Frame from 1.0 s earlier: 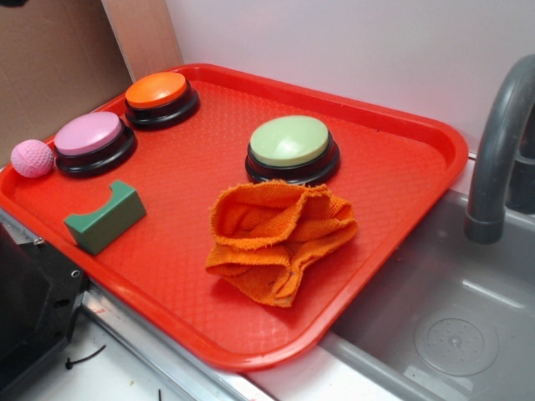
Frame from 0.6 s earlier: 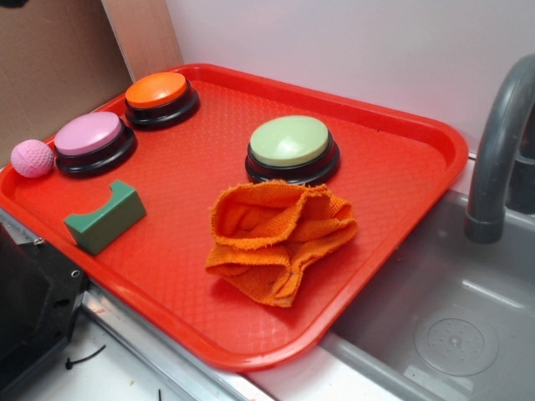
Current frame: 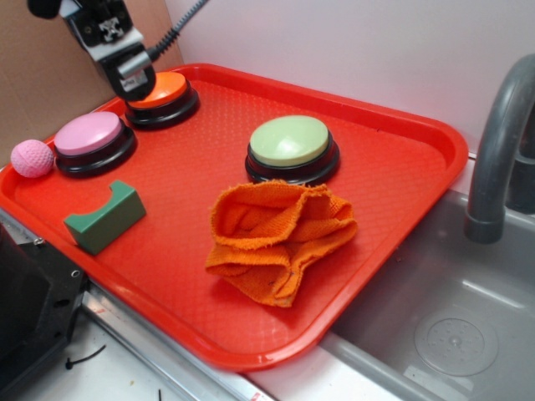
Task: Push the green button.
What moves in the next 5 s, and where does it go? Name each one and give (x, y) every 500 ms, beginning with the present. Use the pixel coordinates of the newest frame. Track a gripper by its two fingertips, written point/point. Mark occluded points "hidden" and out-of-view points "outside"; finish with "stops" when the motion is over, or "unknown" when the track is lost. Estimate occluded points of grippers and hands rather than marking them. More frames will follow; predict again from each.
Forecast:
robot's right gripper: (114, 49)/(144, 82) (117, 49)/(147, 83) (213, 73)/(245, 106) (264, 106)/(300, 134) (284, 119)/(319, 147) (274, 122)/(305, 152) (258, 84)/(291, 115) (270, 117)/(300, 148) (288, 124)/(317, 154) (260, 87)/(290, 120) (242, 54)/(275, 85)

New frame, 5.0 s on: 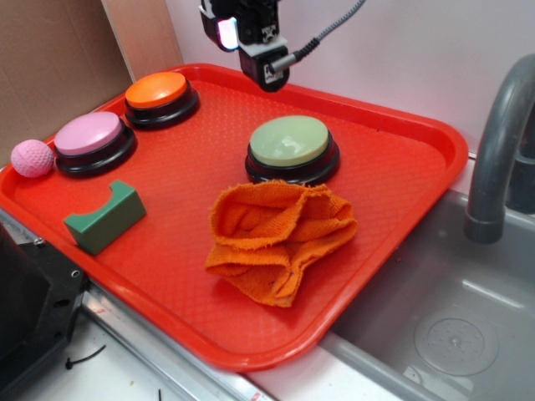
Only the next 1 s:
robot's right gripper: (242, 54)/(275, 85) (223, 36)/(258, 63) (197, 16)/(233, 43)

